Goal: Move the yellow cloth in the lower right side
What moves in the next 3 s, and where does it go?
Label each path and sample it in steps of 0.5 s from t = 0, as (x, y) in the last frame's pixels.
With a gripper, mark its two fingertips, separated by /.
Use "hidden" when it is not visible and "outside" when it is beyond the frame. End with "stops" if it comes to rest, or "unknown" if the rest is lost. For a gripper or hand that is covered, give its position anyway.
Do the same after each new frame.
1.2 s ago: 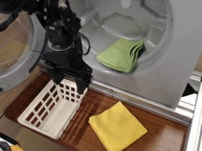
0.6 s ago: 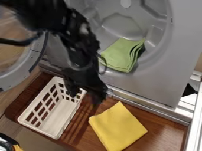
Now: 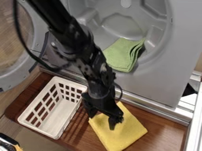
yellow cloth: (117, 127) (117, 127) (119, 128) (133, 135) (149, 145) (153, 148) (153, 148)
black robot gripper: (91, 118)/(112, 130) (95, 122)/(115, 132) (98, 123)/(117, 133) (113, 130)/(133, 142) (131, 141)/(152, 150) (138, 144)/(159, 150) (135, 136)/(156, 150)

